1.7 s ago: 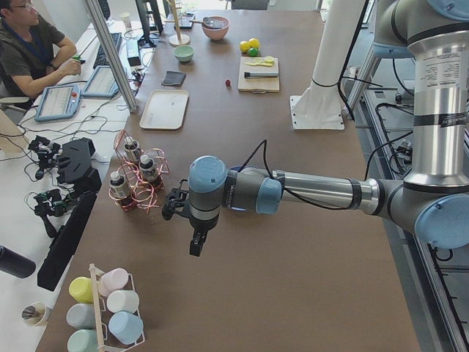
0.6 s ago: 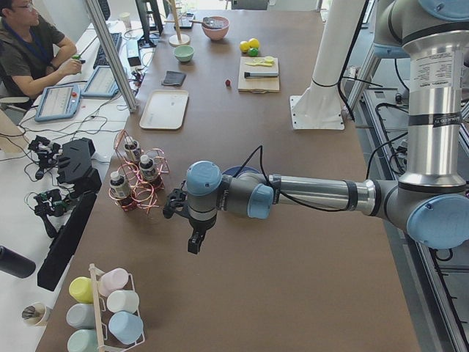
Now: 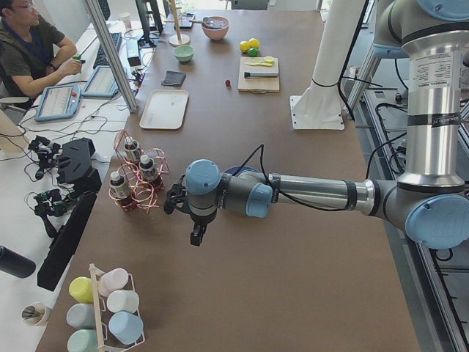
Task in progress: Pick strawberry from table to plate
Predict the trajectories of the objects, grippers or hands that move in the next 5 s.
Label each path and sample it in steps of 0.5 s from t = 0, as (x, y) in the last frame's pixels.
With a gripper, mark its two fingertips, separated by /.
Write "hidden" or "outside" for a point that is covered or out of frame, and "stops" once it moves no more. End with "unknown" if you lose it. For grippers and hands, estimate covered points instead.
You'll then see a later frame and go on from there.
blue plate: (239, 188) (239, 188) (239, 188) (239, 188) (239, 188) (239, 188) (239, 187) (238, 187) (238, 186) (233, 157) (228, 128)
robot's left gripper: (198, 241)/(207, 217) (204, 239)/(211, 214) (203, 238)/(210, 214) (205, 240)/(211, 215) (204, 242)/(211, 218) (211, 219)/(217, 198) (222, 216)/(229, 198) (225, 220)/(230, 206) (230, 209)/(231, 207) (229, 188)/(229, 187) (227, 147)/(227, 147)
robot's right gripper: (237, 6)/(234, 1) (238, 8)/(235, 3) (238, 9)/(234, 3) (237, 8)/(234, 3) (238, 9)/(235, 3) (238, 10)/(234, 5) (238, 12)/(235, 8) (238, 13)/(235, 8) (238, 13)/(234, 8) (235, 13)/(231, 9) (229, 22)/(227, 18)

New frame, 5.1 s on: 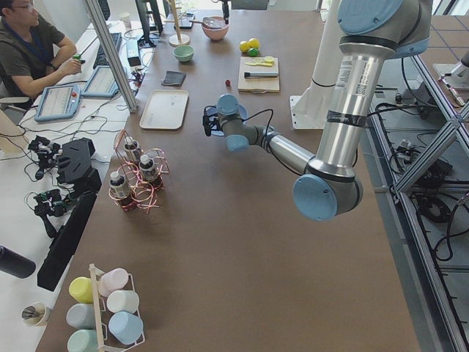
blue plate: (226, 120) (233, 115) (240, 111) (244, 108) stops
red strawberry: (228, 83) (228, 83) (228, 83) (228, 83) (228, 83) (228, 82) (231, 88) (238, 98) (244, 108) stops
robot's left gripper: (228, 137)/(228, 137) (240, 123)/(240, 122) (247, 124)/(247, 123) (248, 124)/(247, 123) (249, 126)/(247, 120) (249, 126)/(246, 115) (236, 131)/(234, 119) (224, 145)/(223, 133) (222, 146)/(222, 134) (222, 146)/(222, 133) (216, 148)/(216, 135)
robot's right gripper: (228, 26)/(226, 22) (226, 44)/(225, 39) (230, 75)/(230, 69) (230, 84)/(229, 77) (229, 87)/(228, 80) (227, 85)/(227, 83) (236, 92)/(235, 90) (244, 109)/(243, 106) (244, 111)/(243, 108) (241, 108)/(241, 100) (228, 74)/(229, 68)

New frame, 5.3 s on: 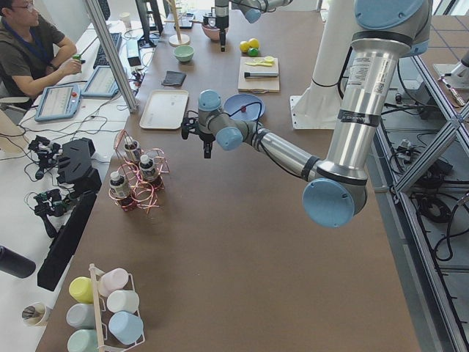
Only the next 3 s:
robot's left gripper: (207, 158)/(208, 145) (195, 197)/(199, 181) (202, 225)/(207, 207) (204, 236)/(209, 212) (207, 240)/(211, 215) stops
robot's right gripper: (223, 53)/(223, 47) (224, 26)/(221, 20) (229, 9)/(225, 4) stops

